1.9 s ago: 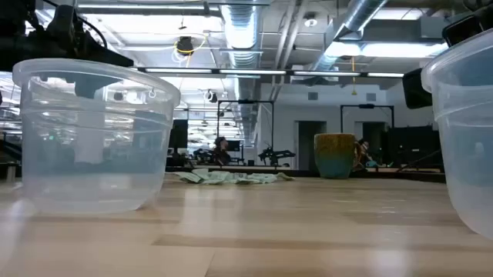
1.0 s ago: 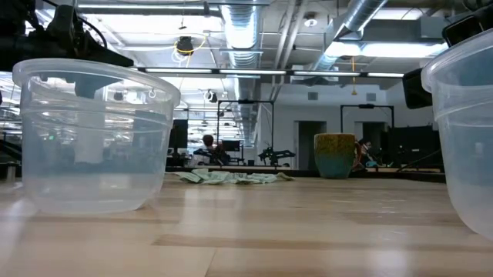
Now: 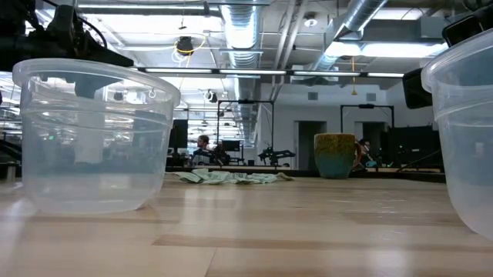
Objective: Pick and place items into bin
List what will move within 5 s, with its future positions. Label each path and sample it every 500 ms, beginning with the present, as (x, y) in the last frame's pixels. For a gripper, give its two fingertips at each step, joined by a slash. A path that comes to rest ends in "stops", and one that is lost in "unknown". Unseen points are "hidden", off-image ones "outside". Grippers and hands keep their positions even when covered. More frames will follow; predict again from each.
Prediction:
robot's left gripper: (135, 72)/(134, 64) (135, 72)/(134, 64) (135, 72)/(134, 64) (135, 72)/(134, 64) (135, 72)/(134, 64) (135, 72)/(134, 64) (133, 66)/(129, 61) (116, 56)/(105, 47) (121, 59)/(111, 52) (123, 57)/(113, 50) (124, 57)/(116, 50)
robot's right gripper: (426, 75)/(408, 81) (426, 75)/(408, 82) (426, 76)/(408, 82) (426, 75)/(408, 82) (426, 75)/(408, 82) (425, 73)/(407, 79) (387, 81)/(382, 92) (379, 45)/(374, 58) (373, 7)/(370, 20) (302, 14)/(303, 21) (260, 64)/(259, 70)

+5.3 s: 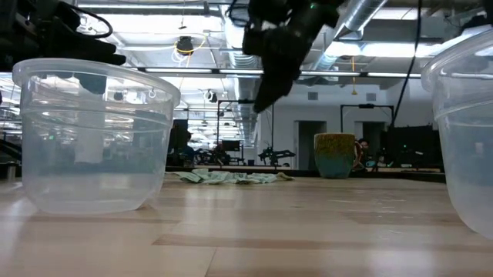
brown flat wrapper: (253, 181) (253, 181) (253, 181) (253, 181) (253, 181) (254, 181) (267, 156) (313, 74) hidden hidden hidden
robot's right gripper: (255, 106)/(255, 110) (260, 154)/(258, 155) (253, 153)/(252, 153) (252, 160)/(251, 159) (255, 180)/(254, 178) (259, 189)/(258, 187) (267, 164)/(267, 164) (317, 68)/(317, 69) outside outside outside

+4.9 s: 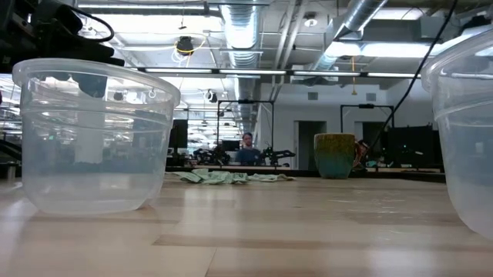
robot's right gripper: outside outside outside outside outside/(272, 7) (258, 67)/(261, 73) (279, 94)/(279, 97) (274, 108)/(273, 111) (273, 141)/(273, 143) (276, 164)/(277, 165) (280, 173)/(281, 173)

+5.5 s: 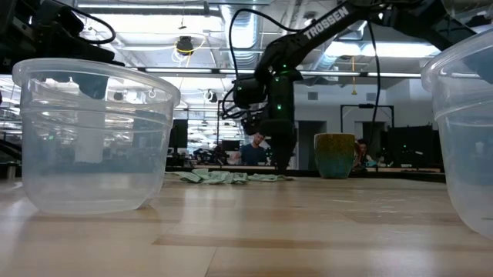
pale yellowish wrapper: (279, 177) (280, 176) (280, 175) (279, 171) (278, 144) (282, 78) hidden hidden hidden hidden (476, 155)
robot's right gripper: (278, 173)/(279, 173) (282, 182)/(283, 182) (285, 186)/(286, 186) (275, 171)/(275, 171) (275, 148)/(275, 148) (278, 69)/(278, 69) outside outside outside outside outside

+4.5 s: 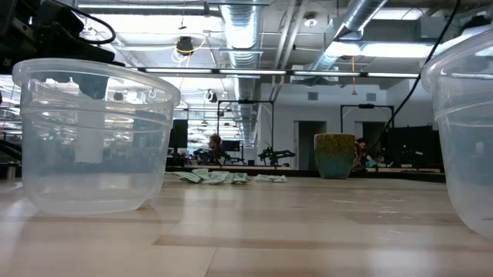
pale yellowish wrapper: hidden (476, 155) (471, 174) stops
small white packet: (278, 179) (278, 179) (278, 179) (278, 179) (278, 179) (279, 179) (279, 179) (284, 179) (290, 179) stops
robot's right gripper: outside outside (345, 51)/(341, 57) (264, 108)/(267, 110) (250, 138)/(256, 140) (264, 178)/(266, 176) (261, 178)/(263, 177) (268, 177)/(269, 177) (253, 142)/(253, 142) (259, 149)/(262, 151) (264, 176)/(268, 176)

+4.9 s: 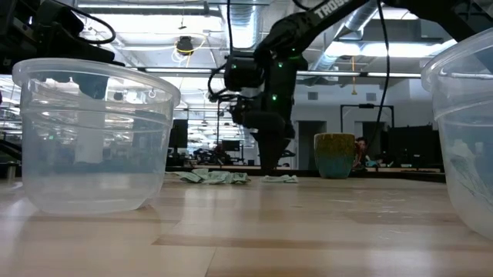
crumpled white wrapper: (278, 179) (280, 179) hidden hidden hidden hidden hidden hidden (478, 202) stops
small white packet: (290, 179) (291, 179) (294, 179) (296, 180) (299, 180) stops
robot's right gripper: (262, 171)/(266, 171) (270, 181)/(271, 181) (267, 161)/(267, 161) (285, 62)/(285, 62) outside outside outside outside outside (297, 12)/(298, 20) (273, 111)/(280, 116)

